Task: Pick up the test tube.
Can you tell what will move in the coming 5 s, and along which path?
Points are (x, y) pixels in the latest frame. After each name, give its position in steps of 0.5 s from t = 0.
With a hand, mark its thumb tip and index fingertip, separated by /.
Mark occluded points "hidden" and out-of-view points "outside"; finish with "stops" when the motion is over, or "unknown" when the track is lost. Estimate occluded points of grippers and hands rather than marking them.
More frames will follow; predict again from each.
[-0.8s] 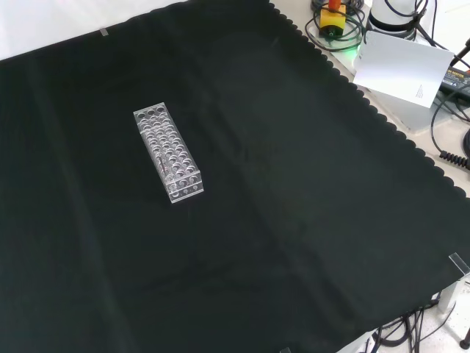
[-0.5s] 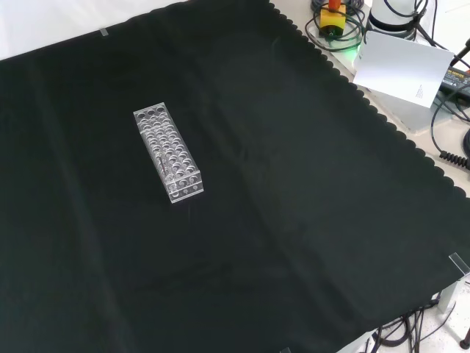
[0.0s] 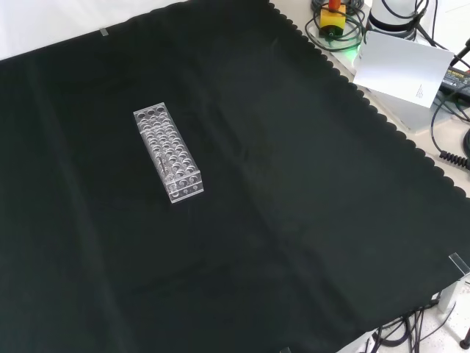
white and black robot hand: outside outside outside (194, 30)/(138, 26) (179, 64)/(128, 68) (170, 96)/(129, 106) (166, 122)/(131, 136) (170, 143)/(138, 159) (178, 154)/(148, 170) (181, 158)/(151, 174) (179, 160)/(150, 175)

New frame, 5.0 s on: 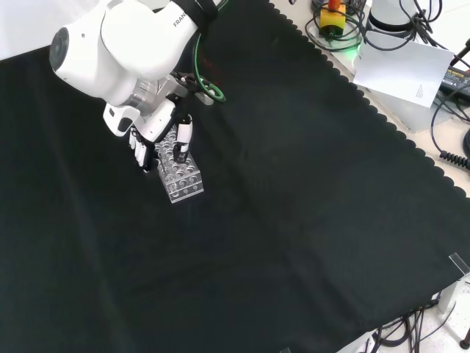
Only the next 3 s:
clear glass test tube: (166, 174) (166, 174) (168, 172) (167, 173) (168, 173) (162, 169) (159, 164)
white and black robot hand: (179, 160)/(150, 175) (173, 160)/(148, 176) (173, 158)/(154, 169) (172, 159)/(155, 170) (174, 161)/(157, 171) (168, 158)/(151, 167) (165, 153)/(148, 162)

